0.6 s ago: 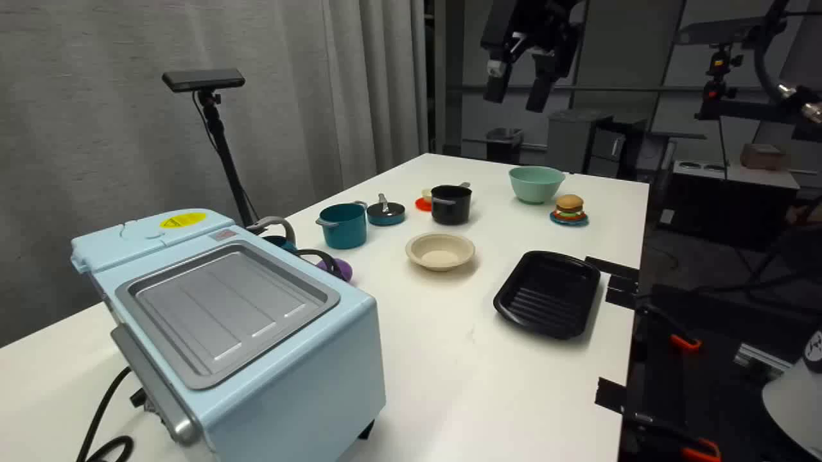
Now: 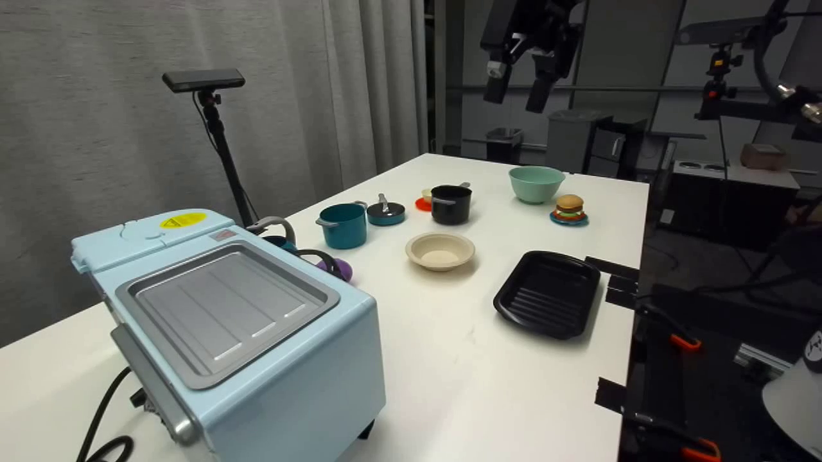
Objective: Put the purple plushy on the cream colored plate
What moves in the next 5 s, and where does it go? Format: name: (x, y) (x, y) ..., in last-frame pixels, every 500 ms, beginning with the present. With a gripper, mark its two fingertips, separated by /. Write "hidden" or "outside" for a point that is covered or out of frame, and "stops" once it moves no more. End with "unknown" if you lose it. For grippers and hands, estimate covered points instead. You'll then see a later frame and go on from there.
purple plushy: (334, 271) (334, 271) (334, 271) (334, 271) (334, 271) (334, 271) (330, 266) (323, 259) (316, 252) (338, 228) (371, 199)
gripper: (532, 110)/(494, 102) (532, 110)/(494, 102) (523, 120)/(484, 113) (449, 156)/(401, 159) (392, 183)/(346, 190) (356, 224)/(312, 231) (347, 257)/(305, 266) (347, 263)/(313, 272) (329, 251)/(315, 254) (310, 199)/(303, 199) (345, 138)/(338, 138)

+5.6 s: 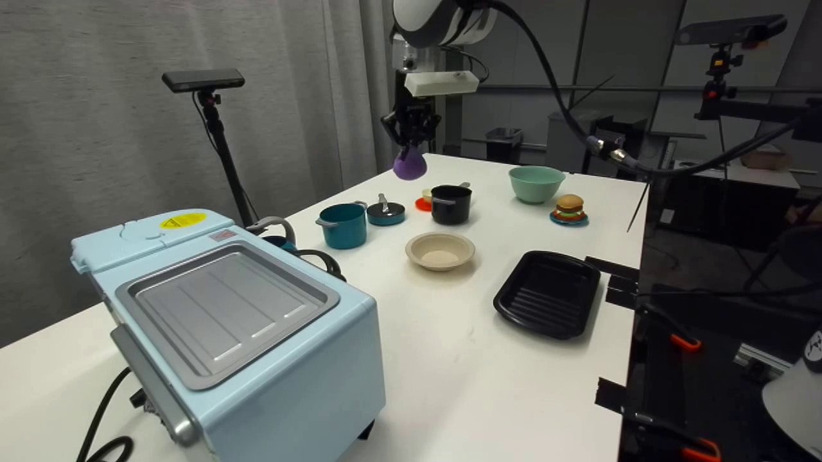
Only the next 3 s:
purple plushy: (410, 163) (446, 213) (450, 232) (439, 243) (442, 252) stops
gripper: (413, 158)/(407, 160) (449, 209)/(444, 211) (450, 227)/(446, 230) (440, 231)/(429, 239) (438, 209)/(412, 225) (429, 185)/(400, 199) (429, 181)/(400, 195)

